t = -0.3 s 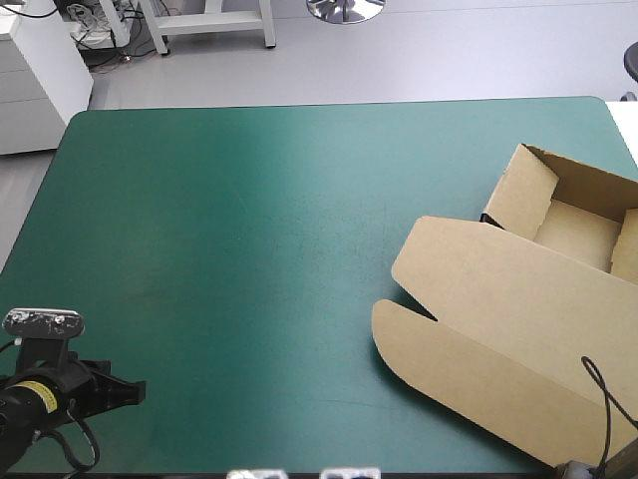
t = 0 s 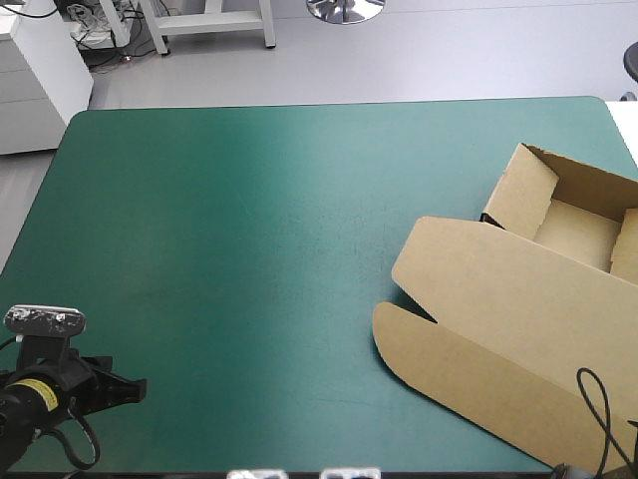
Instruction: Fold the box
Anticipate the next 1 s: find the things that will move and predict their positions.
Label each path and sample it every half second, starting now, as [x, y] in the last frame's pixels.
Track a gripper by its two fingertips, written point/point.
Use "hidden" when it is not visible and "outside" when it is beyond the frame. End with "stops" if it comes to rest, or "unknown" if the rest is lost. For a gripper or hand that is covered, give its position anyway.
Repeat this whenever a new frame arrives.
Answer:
left gripper: [144, 390]/[110, 364] [137, 413]/[104, 378] [136, 453]/[110, 405]
right gripper: outside [556, 177]/[608, 159] [516, 370]/[544, 336]

